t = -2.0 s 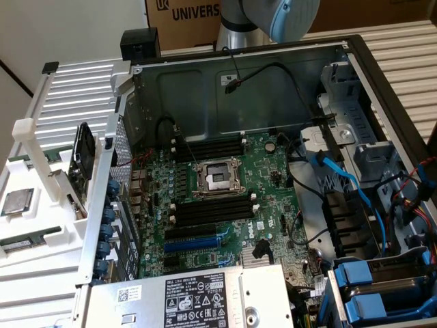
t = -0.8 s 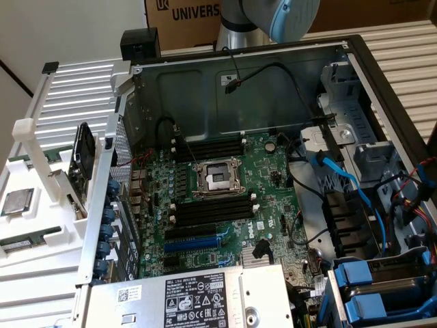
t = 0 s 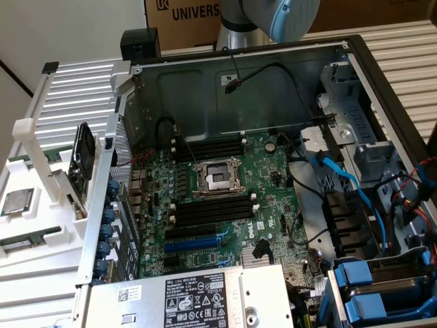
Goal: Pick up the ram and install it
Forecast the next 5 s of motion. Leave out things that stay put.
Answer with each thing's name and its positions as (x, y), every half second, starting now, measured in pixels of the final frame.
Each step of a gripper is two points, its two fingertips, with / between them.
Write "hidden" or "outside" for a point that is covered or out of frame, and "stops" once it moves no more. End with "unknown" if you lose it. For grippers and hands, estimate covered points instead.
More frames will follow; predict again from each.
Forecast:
black robot gripper: outside outside outside outside outside outside outside outside (0, 180)/(1, 176) (1, 185)/(2, 180) (2, 191)/(4, 187)

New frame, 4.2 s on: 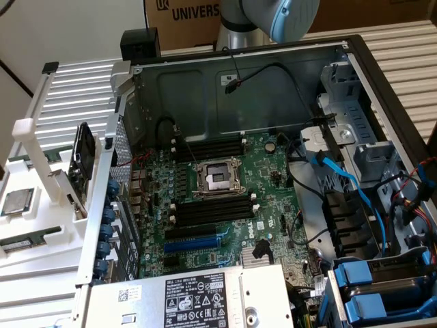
black robot gripper: (0, 180)/(1, 176) (1, 187)/(3, 183) (3, 194)/(5, 190) (4, 201)/(6, 197) (5, 208)/(8, 204) (7, 215)/(9, 211) (8, 222)/(11, 218) (9, 225)/(12, 220) (10, 226)/(13, 222) (11, 228)/(14, 223) (12, 229)/(15, 224)

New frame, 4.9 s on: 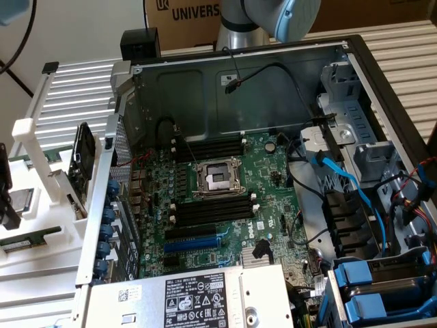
black robot gripper: (12, 229)/(15, 224) (12, 230)/(15, 224) (12, 230)/(16, 224) (12, 234)/(17, 222) (14, 236)/(19, 224) (15, 237)/(20, 225) (17, 239)/(22, 226) (19, 240)/(24, 228) (23, 242)/(27, 230) (25, 243)/(30, 231) (26, 243)/(31, 231)

